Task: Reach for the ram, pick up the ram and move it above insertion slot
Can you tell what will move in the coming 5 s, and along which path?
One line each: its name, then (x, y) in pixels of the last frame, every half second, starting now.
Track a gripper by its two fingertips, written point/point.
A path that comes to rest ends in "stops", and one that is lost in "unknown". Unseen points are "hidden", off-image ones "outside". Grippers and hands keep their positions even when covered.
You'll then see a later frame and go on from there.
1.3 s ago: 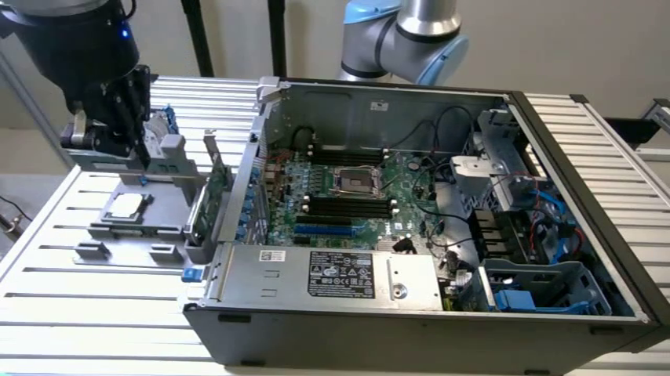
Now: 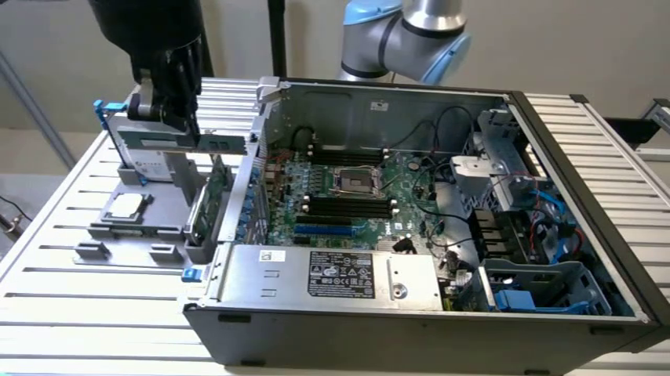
green RAM stick: (182, 142) (203, 141) (226, 141) (248, 141) (266, 141) (286, 142) (306, 142) (323, 139) (336, 133) (341, 127) (346, 123)
gripper: (194, 142)/(193, 144) (215, 140)/(215, 142) (236, 140)/(236, 142) (257, 141)/(257, 143) (277, 141)/(277, 143) (297, 142)/(297, 144) (316, 142)/(316, 144) (334, 141)/(334, 143) (347, 135)/(347, 137) (352, 128)/(353, 130) (356, 123)/(357, 125)

